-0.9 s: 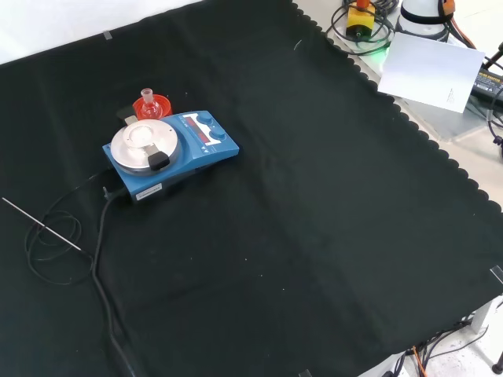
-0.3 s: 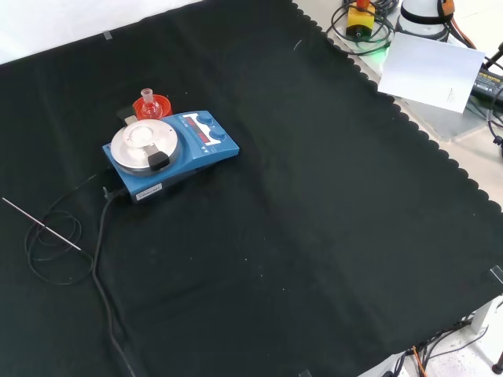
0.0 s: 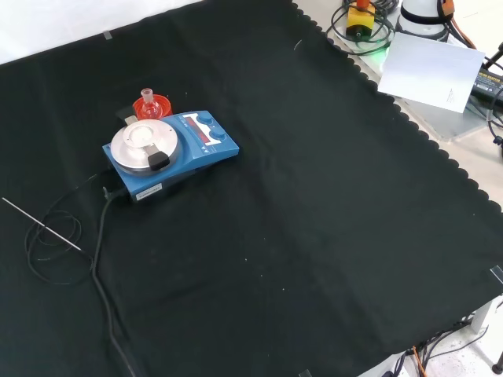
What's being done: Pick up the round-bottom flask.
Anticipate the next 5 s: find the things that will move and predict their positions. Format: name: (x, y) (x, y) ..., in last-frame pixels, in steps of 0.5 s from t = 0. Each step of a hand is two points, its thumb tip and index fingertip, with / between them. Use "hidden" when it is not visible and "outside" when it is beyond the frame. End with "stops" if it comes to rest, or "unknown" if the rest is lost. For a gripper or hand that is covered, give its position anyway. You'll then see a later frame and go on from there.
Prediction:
white five-fingered robot hand: outside outside outside outside (170, 12)/(129, 1) (161, 21)/(122, 8) (162, 42)/(126, 31) (163, 63)/(129, 53) (164, 82)/(132, 73) (166, 90)/(134, 81) (165, 96)/(134, 88)

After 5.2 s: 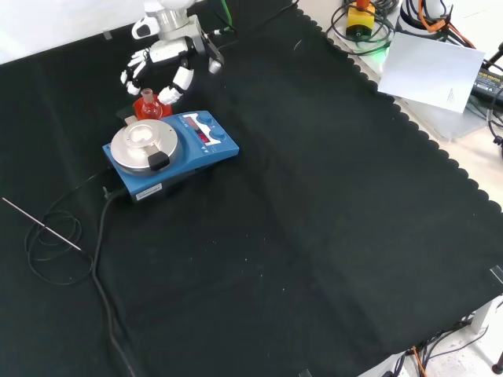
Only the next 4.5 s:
white five-fingered robot hand: (164, 99)/(134, 91) (160, 100)/(135, 93) (159, 101)/(134, 94) (159, 99)/(135, 90) (159, 101)/(136, 91) (157, 101)/(138, 92) stops

